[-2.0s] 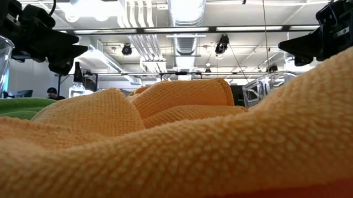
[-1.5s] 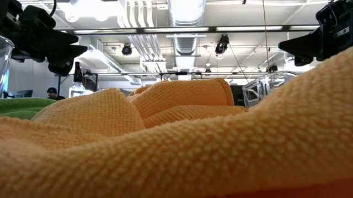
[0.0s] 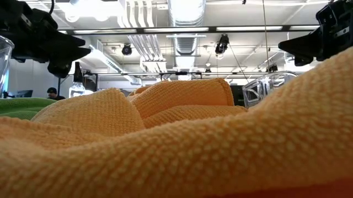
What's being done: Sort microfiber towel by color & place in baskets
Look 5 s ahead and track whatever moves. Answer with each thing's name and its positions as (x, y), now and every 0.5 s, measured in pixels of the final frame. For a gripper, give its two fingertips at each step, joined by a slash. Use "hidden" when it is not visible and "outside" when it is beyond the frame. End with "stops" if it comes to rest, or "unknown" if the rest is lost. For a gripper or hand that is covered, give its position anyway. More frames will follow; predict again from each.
robot's left gripper: (92, 48)/(89, 41) (93, 48)/(89, 40) (93, 48)/(90, 39) (92, 48)/(91, 37) (93, 48)/(91, 37) (95, 56)/(95, 46) (95, 61)/(96, 51) (96, 58)/(96, 48) (97, 19)/(94, 8) outside outside
robot's right gripper: (280, 50)/(280, 50) (279, 50)/(279, 50) (279, 49)/(279, 49) (279, 48)/(279, 48) (279, 48)/(279, 48) (279, 47)/(279, 47) (278, 40)/(278, 40) (278, 37)/(278, 38) (275, 16)/(275, 17) (264, 8)/(264, 9) outside

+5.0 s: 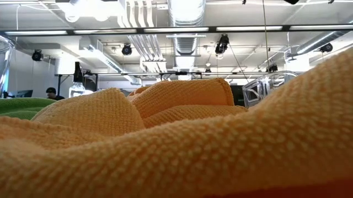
robot's left gripper: outside outside outside outside outside (126, 26)/(120, 16) (142, 38)/(135, 28) (153, 66)/(150, 59) (155, 85)/(152, 79) (161, 83)/(159, 77) (154, 99)/(153, 92)
robot's right gripper: outside outside (254, 4)/(254, 4) (251, 8)/(252, 8) (251, 10)/(251, 10) (250, 10)/(251, 10) (250, 10)/(251, 10) (254, 12)/(254, 12) stops

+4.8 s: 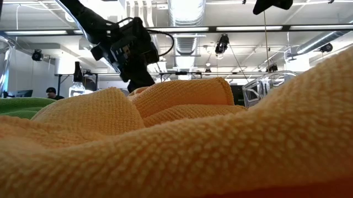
orange microfiber towel: (153, 100) (153, 100) (153, 100) (153, 100) (153, 100) (154, 100) (160, 93) (169, 74) (164, 57) (143, 46) (99, 47)
robot's left gripper: (158, 90)/(156, 84) (154, 101)/(152, 94) (154, 101)/(153, 94) (153, 99)/(152, 91) (155, 100)/(154, 93) (155, 97)/(154, 95) (167, 79)/(167, 79) (174, 31)/(174, 31) (164, 0)/(164, 0) outside outside
robot's right gripper: (254, 12)/(254, 12) (254, 12)/(254, 12) (254, 12)/(254, 12) (254, 13)/(254, 13) (254, 13)/(254, 13) (254, 13)/(254, 13) (254, 13)/(254, 13) (258, 23)/(258, 24) (266, 40)/(266, 41) (277, 57)/(277, 57) (279, 61)/(279, 61)

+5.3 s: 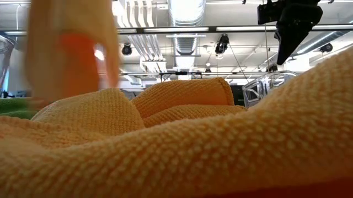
orange microfiber towel: (72, 47) (14, 65) (19, 85) (25, 85) (23, 86) (20, 86) stops
robot's left gripper: outside outside outside outside outside outside outside outside (105, 13)/(109, 3) (116, 24)/(117, 14) (136, 38)/(135, 29)
robot's right gripper: (279, 61)/(279, 61) (277, 60)/(277, 60) (276, 60)/(276, 60) (275, 60)/(275, 60) (275, 60)/(275, 60) (275, 60)/(275, 60) (275, 60)/(275, 60) (267, 57)/(267, 57) (260, 53)/(260, 53) (234, 36)/(234, 37) (232, 36)/(233, 36)

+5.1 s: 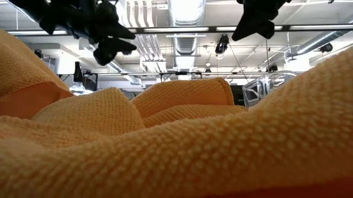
robot's left gripper: (138, 44)/(137, 35) (161, 45)/(161, 38) (174, 66)/(173, 61) (177, 89)/(179, 89) (180, 89)/(182, 89) (182, 96)/(184, 94) (182, 96)/(184, 95) (176, 103)/(178, 102) (173, 108)/(175, 106) (173, 110)/(175, 108) (173, 113)/(175, 111)
robot's right gripper: (233, 36)/(233, 36) (234, 37)/(234, 38) (238, 42)/(239, 42) (245, 47)/(245, 48) (253, 52)/(253, 52) (250, 53)/(250, 53) (251, 55)/(251, 55) stops

